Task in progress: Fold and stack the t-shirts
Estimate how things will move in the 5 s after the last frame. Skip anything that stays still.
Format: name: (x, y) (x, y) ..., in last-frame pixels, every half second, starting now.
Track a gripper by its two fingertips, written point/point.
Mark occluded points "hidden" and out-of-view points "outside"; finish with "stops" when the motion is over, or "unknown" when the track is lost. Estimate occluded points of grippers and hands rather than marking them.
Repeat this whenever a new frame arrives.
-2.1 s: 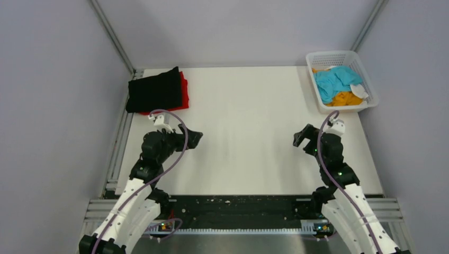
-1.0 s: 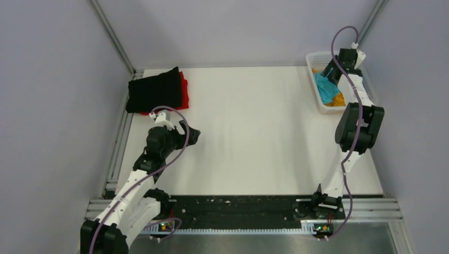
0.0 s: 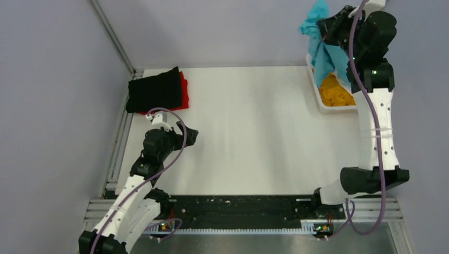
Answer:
turquoise t-shirt: (328, 48) (255, 103) (234, 130) (243, 142) (243, 142) (243, 142) (241, 143) (236, 144) (232, 144) (231, 139) (232, 127)
robot's left gripper: (181, 135)/(197, 131) (172, 137)/(188, 130) (165, 140)/(180, 130) (187, 144)/(202, 137) (208, 144)/(219, 140) (215, 145)/(220, 143) (217, 140)/(217, 140) (199, 122)/(199, 122) (194, 125)/(194, 125) (191, 125)/(191, 125) (181, 109)/(181, 109)
robot's right gripper: (319, 22)/(319, 22) (256, 45)/(257, 44) (264, 85)/(265, 85) (287, 125)/(303, 132) (300, 119)/(319, 128) (299, 119)/(318, 127) (299, 119)/(317, 127) (282, 131)/(301, 135) (271, 124)/(286, 126) (275, 119)/(275, 119) (297, 89)/(297, 89)

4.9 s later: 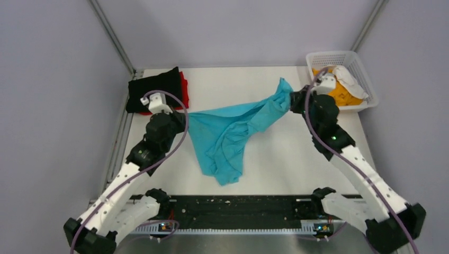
turquoise t-shirt: (232, 132) (242, 138) (254, 151) (241, 142) (233, 153) (232, 155) (232, 155) (231, 154) (235, 150) stops
robot's left gripper: (184, 114)/(184, 114) (130, 94)/(130, 94) (115, 111)/(115, 111) (169, 81)/(169, 81) (174, 104)/(191, 97) (192, 132)/(208, 125) (189, 135)/(206, 127) (185, 133)/(202, 126) stops
robot's right gripper: (291, 92)/(292, 92) (357, 70)/(357, 70) (374, 90)/(374, 90) (286, 70)/(287, 70) (261, 94)/(279, 93) (262, 115)/(280, 111) (269, 121)/(276, 120) (281, 116)/(281, 116) (286, 100)/(294, 95) (273, 89)/(287, 81) (252, 105)/(260, 93)

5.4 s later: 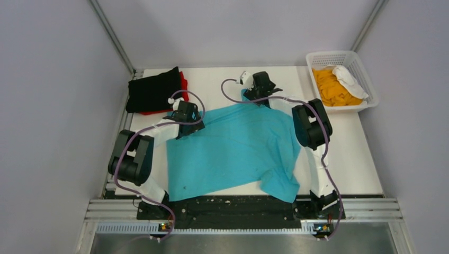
turquoise t-shirt: (236, 149) (236, 147) (237, 145) (239, 145) (240, 144) (241, 144) (241, 144) (245, 140) (247, 136) stops
robot's left gripper: (183, 134)/(200, 127) (183, 134)/(199, 127) (183, 134)/(200, 127) (186, 134)/(203, 127) (186, 134)/(203, 127) (186, 134)/(203, 127) (186, 132)/(202, 123) (189, 138)/(205, 129) (193, 115)/(208, 107) (192, 122)/(208, 114) (192, 133)/(209, 125)
robot's right gripper: (258, 98)/(267, 86) (266, 75)/(278, 66) (274, 93)/(291, 92) (268, 145)/(285, 143) (298, 148)/(316, 152) (280, 141)/(298, 142) (276, 124)/(295, 128) (282, 114)/(298, 121) (289, 108)/(304, 117) (285, 111)/(302, 117) (254, 89)/(270, 89)

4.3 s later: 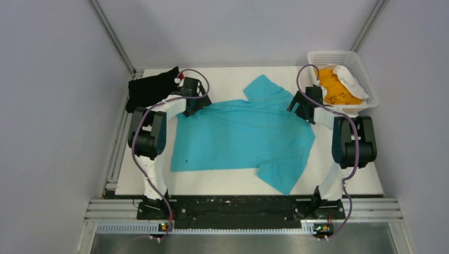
robot's left gripper: (194, 114)/(209, 105) (192, 125)/(209, 117) (193, 137)/(210, 129) (195, 139)/(212, 131) (198, 148)/(216, 140) (194, 109)/(210, 101) (197, 108)/(212, 101) (199, 91)/(212, 81) (195, 94)/(208, 84) (204, 97)/(222, 90) (170, 167)/(187, 156)
robot's right gripper: (290, 110)/(306, 118) (260, 90)/(277, 90) (255, 89)/(271, 91) (276, 81)/(291, 88) (277, 82)/(292, 88) (276, 96)/(294, 98) (280, 127)/(298, 131) (286, 121)/(303, 128) (289, 123)/(307, 130) (283, 119)/(304, 123) (284, 136)/(304, 139)

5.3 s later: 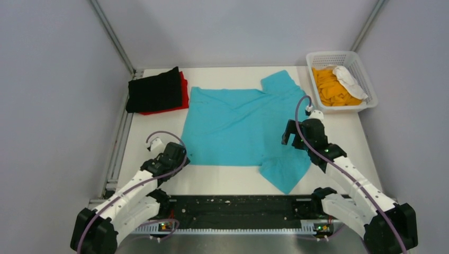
robot's left gripper: (169, 172)/(184, 160) (183, 157)/(183, 157) (183, 157)/(183, 157) (184, 158)/(184, 158) (183, 159)/(183, 159) (180, 164)/(180, 164) (179, 168)/(179, 168) (183, 149)/(183, 149) (180, 137)/(180, 137) (180, 132)/(181, 131) (172, 128)/(186, 115)
robot's right gripper: (283, 136)/(304, 139) (284, 136)/(304, 140) (271, 155)/(291, 154) (275, 190)/(290, 187) (284, 188)/(285, 188) (290, 190)/(291, 190) (294, 189)/(294, 189) (288, 155)/(288, 155) (295, 129)/(295, 129) (292, 119)/(293, 119) (275, 108)/(293, 111)

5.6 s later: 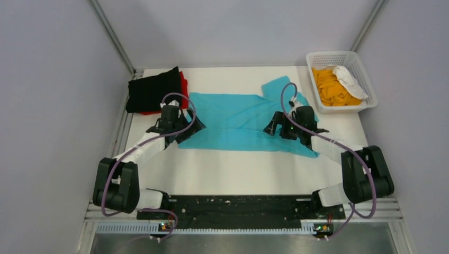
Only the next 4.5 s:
turquoise t-shirt: (253, 121) (253, 121) (253, 121) (254, 133) (251, 139) stops
robot's left gripper: (190, 136)/(205, 126) (188, 136)/(203, 127) (205, 129)/(220, 122) (207, 152)/(221, 144) (201, 163)/(216, 154) (178, 131)/(192, 118) (176, 124)/(190, 115) (181, 123)/(187, 120) (185, 123)/(185, 123) (187, 127)/(187, 127)
robot's right gripper: (264, 130)/(279, 133) (258, 108)/(273, 112) (267, 130)/(284, 134) (278, 149)/(296, 154) (279, 158)/(296, 165) (284, 140)/(301, 147) (283, 140)/(301, 145) (283, 140)/(301, 145) (283, 141)/(301, 146) (279, 123)/(298, 130)

